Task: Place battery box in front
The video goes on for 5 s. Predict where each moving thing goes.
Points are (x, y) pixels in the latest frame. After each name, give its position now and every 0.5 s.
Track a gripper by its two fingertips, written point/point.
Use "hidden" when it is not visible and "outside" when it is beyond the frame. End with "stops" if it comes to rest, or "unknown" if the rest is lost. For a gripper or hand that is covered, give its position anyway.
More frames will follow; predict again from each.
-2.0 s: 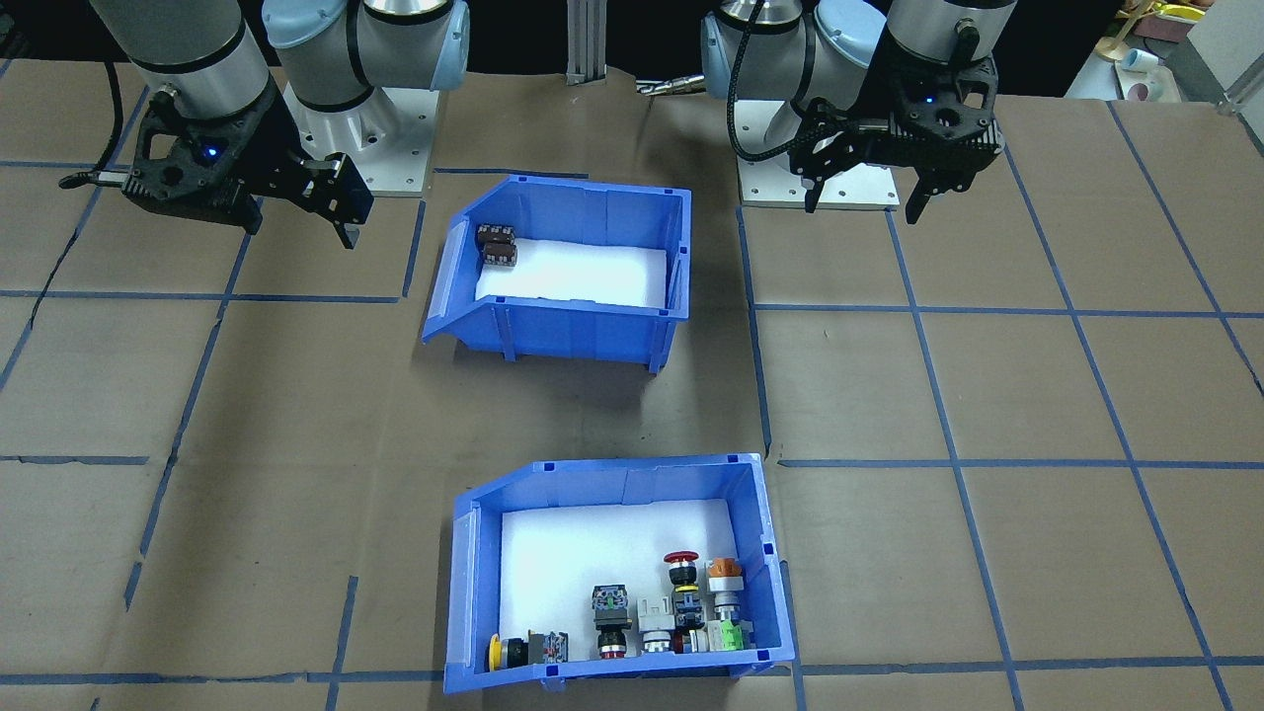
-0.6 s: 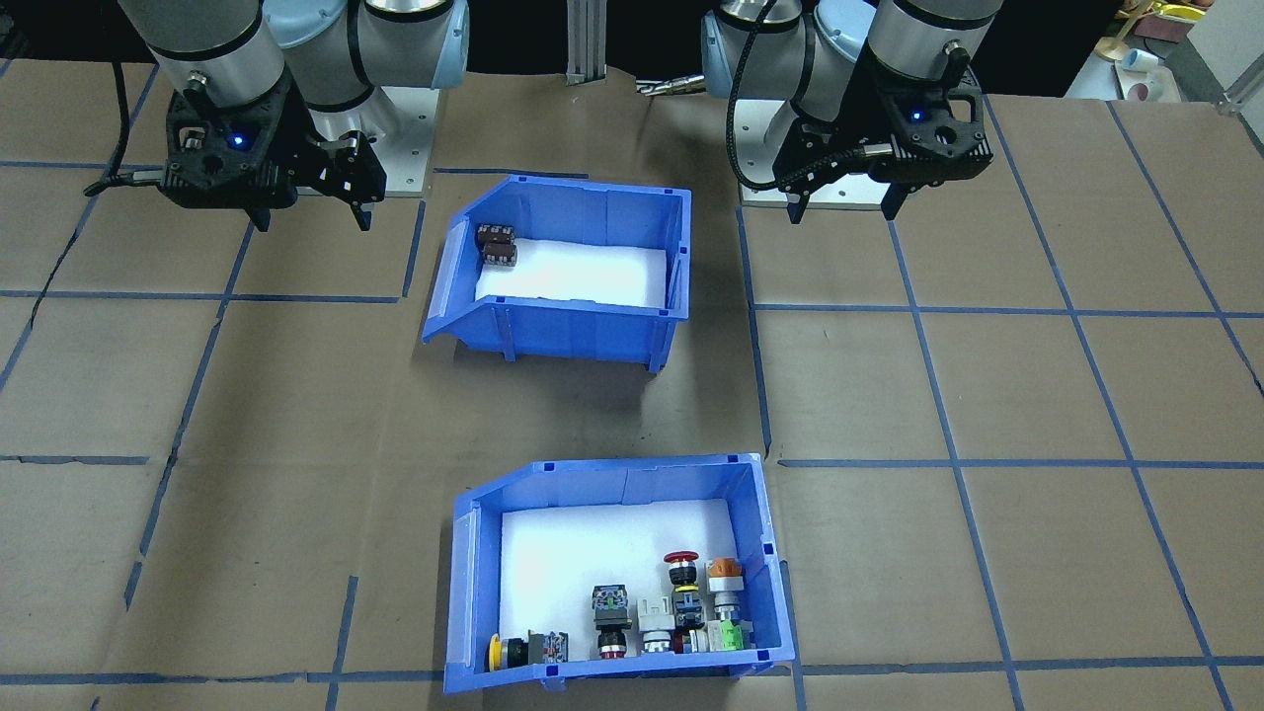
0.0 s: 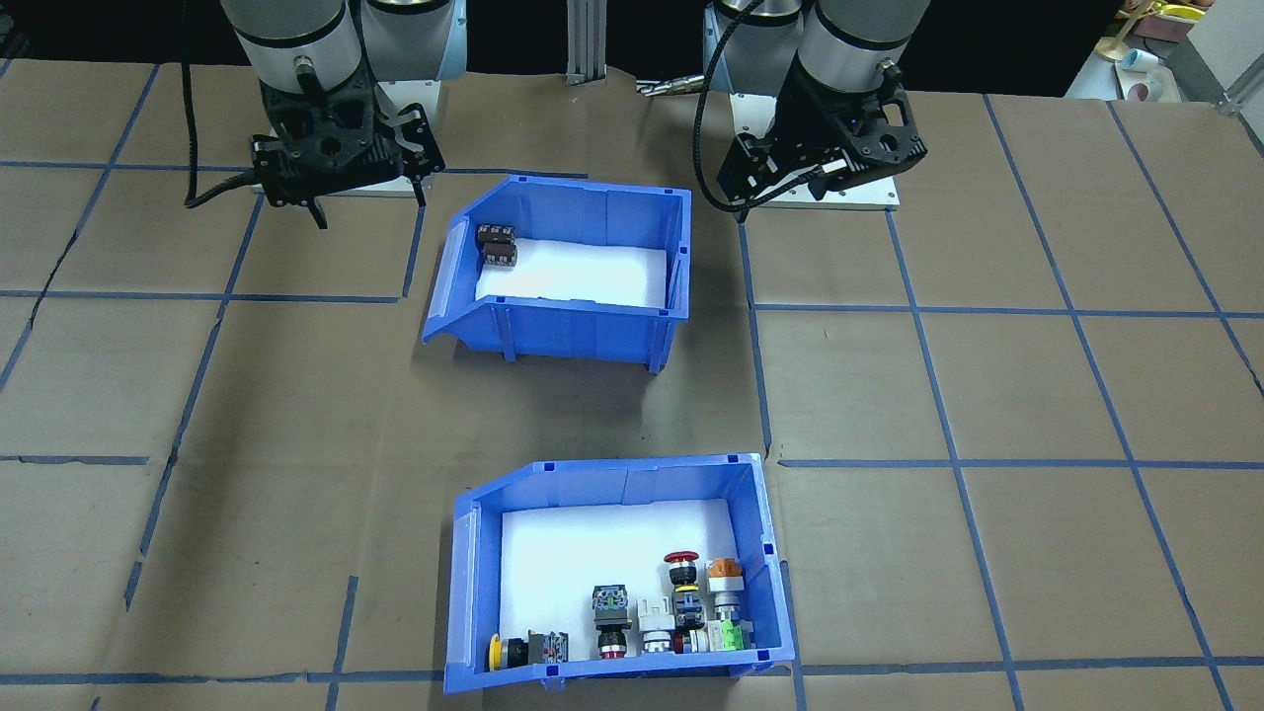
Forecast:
blue bin with dark cylindrical batteries: (563, 271) (563, 271) (563, 271) (563, 271) (563, 271) (563, 271) (563, 271) (566, 276) (571, 283) (587, 314) (624, 388)
blue bin with push buttons: (618, 571) (618, 571) (618, 571) (618, 571) (618, 571) (618, 571) (618, 571) (583, 582) (529, 599) (450, 596) (323, 556)
robot's left gripper: (814, 196)/(742, 217) (722, 162)/(670, 203) (651, 137)/(630, 194) (618, 159)/(610, 213) (608, 180)/(606, 230) (610, 195)/(610, 242) (613, 223)/(613, 241) (596, 241)/(596, 241) (586, 236)/(586, 236) (625, 248)/(625, 248) (718, 303)/(718, 303)
robot's right gripper: (414, 203)/(323, 223) (435, 205)/(352, 243) (438, 288)/(371, 354) (521, 348)/(492, 432) (632, 391)/(634, 475) (645, 416)/(649, 497) (642, 454)/(644, 496) (644, 485)/(644, 490) (619, 494)/(619, 498) (471, 527)/(470, 532) (255, 511)/(254, 516)

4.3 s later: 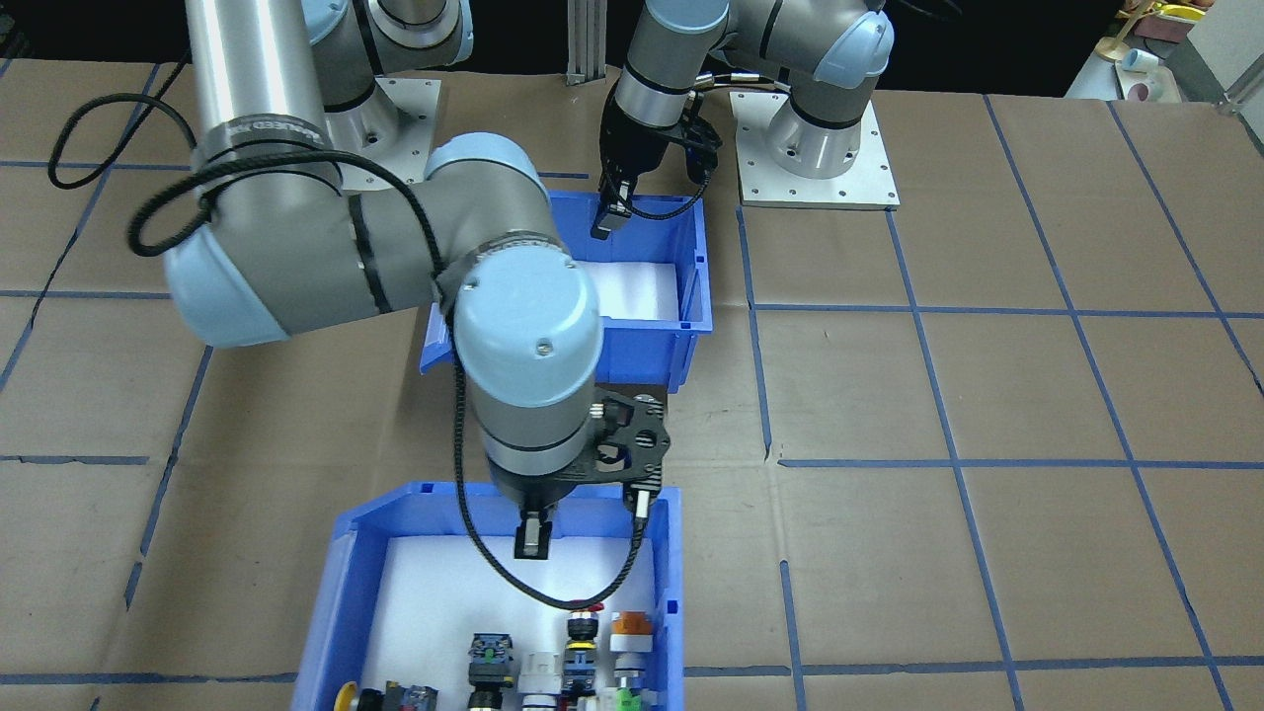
blue bin with dark cylindrical batteries: (575, 288) (611, 362) (647, 436) (672, 506) (608, 539) (551, 569) stops
blue bin with push buttons: (494, 610) (367, 570) (240, 529) (131, 488) (152, 435) (173, 385) (188, 360) (239, 329) (315, 296) (418, 282) (484, 289)
robot's left gripper: (601, 236)/(601, 236) (687, 281)/(687, 281) (742, 358)/(742, 358) (684, 435)/(684, 435) (605, 481)/(605, 485) (577, 444)/(578, 516) (557, 406)/(557, 481) (688, 329)/(670, 400) (874, 297)/(799, 327) (962, 290)/(858, 285) (954, 285)/(851, 276)
robot's right gripper: (538, 515)/(538, 520) (326, 526)/(325, 531) (164, 469)/(163, 473) (160, 387)/(159, 391) (205, 321)/(204, 326) (210, 300)/(209, 305) (229, 280)/(228, 284) (274, 249)/(273, 253) (355, 227)/(354, 231) (455, 212)/(455, 216) (539, 230)/(539, 233)

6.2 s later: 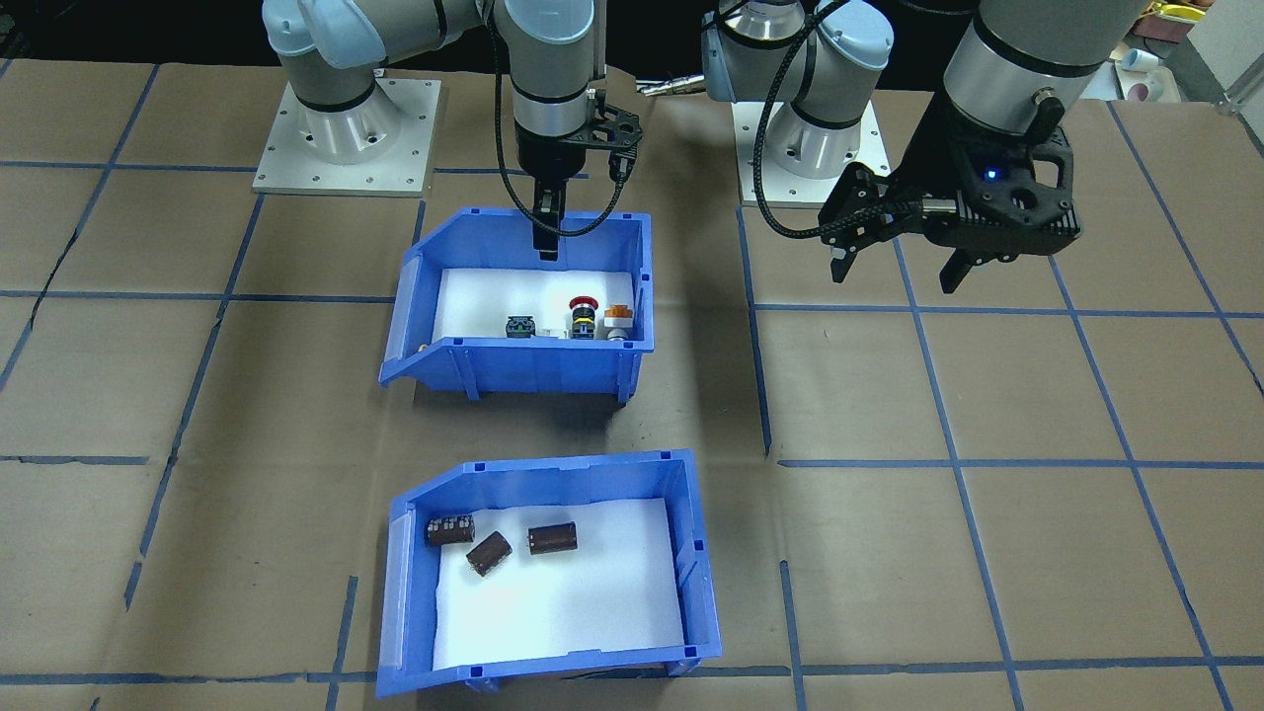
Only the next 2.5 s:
robot's right gripper: (556, 205)/(548, 257) (534, 201)/(506, 256) (468, 231)/(389, 270) (393, 245)/(298, 246) (346, 239)/(253, 221) (343, 239)/(251, 220)

